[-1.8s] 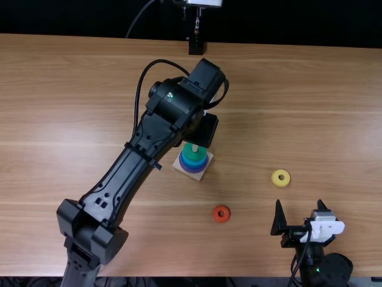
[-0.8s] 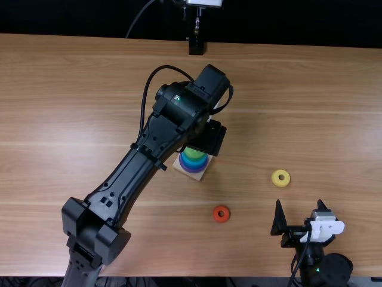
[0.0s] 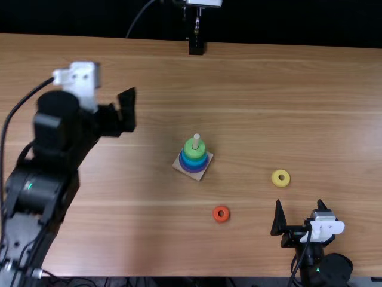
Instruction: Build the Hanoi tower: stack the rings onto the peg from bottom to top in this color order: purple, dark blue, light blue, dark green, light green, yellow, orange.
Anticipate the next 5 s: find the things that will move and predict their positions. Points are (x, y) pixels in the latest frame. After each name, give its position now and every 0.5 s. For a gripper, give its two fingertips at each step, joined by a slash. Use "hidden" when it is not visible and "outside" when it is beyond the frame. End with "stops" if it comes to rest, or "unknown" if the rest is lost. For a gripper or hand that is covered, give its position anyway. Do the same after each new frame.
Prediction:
robot's left gripper: (92, 89)/(135, 90) (55, 168)/(97, 163) (59, 200)/(97, 196) (57, 200)/(95, 197) (56, 200)/(96, 200) stops
robot's right gripper: (278, 200)/(317, 199) (278, 200)/(317, 199) (278, 200)/(317, 199) (278, 200)/(317, 199) (278, 200)/(317, 199) (278, 200)/(317, 199) (278, 200)/(317, 199) (278, 200)/(317, 199) (295, 187)/(341, 186) (293, 140)/(335, 140) (263, 167)/(297, 171)

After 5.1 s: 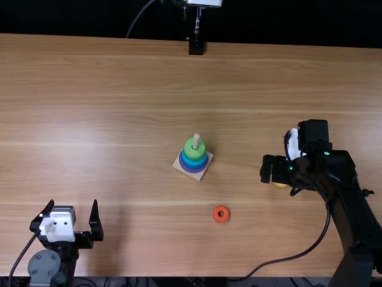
yellow ring: (281, 178) (281, 178) (281, 178) (281, 178) (278, 177) (274, 176) hidden hidden hidden hidden (194, 136)
robot's right gripper: (261, 170)/(295, 174) (267, 172)/(301, 177) (266, 177)/(300, 181) (267, 174)/(301, 178) (273, 175)/(291, 176) (252, 156)/(271, 155) (226, 142)/(246, 137) (199, 128)/(220, 121) (189, 131)/(209, 123) (186, 133)/(205, 126) (184, 135)/(204, 127)

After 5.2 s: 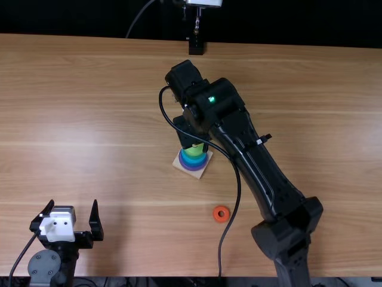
robot's right gripper: (183, 136)/(202, 129) (176, 137)/(205, 126) (165, 127)/(201, 112) (195, 187)/(229, 171) (198, 199)/(231, 183) (201, 214)/(233, 197) (201, 217)/(233, 206) (204, 219)/(229, 210) (204, 208)/(220, 203) (199, 179)/(216, 170) (179, 150)/(196, 141)

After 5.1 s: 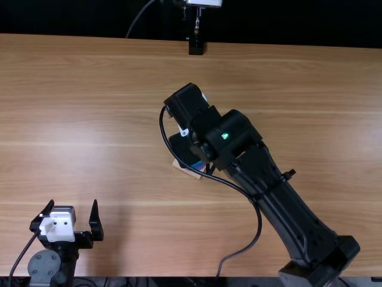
robot's right gripper: (178, 148)/(195, 139) (195, 133)/(212, 125) (195, 132)/(212, 124) (193, 132)/(210, 125) (191, 130)/(208, 122) (190, 131)/(207, 123) (188, 132)/(205, 124) (187, 133)/(204, 125) (181, 137)/(197, 128) stops

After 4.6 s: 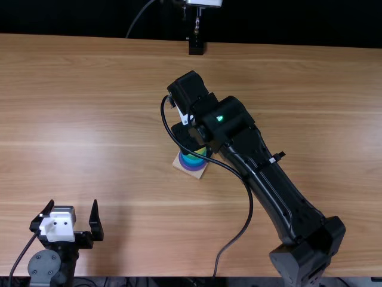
robot's right gripper: (181, 137)/(197, 128) (183, 136)/(199, 128) (187, 134)/(204, 126) (183, 137)/(209, 124) (177, 112)/(212, 98) (277, 111)/(326, 106) (299, 185)/(348, 185) (285, 200)/(328, 200) (280, 200)/(320, 201) stops

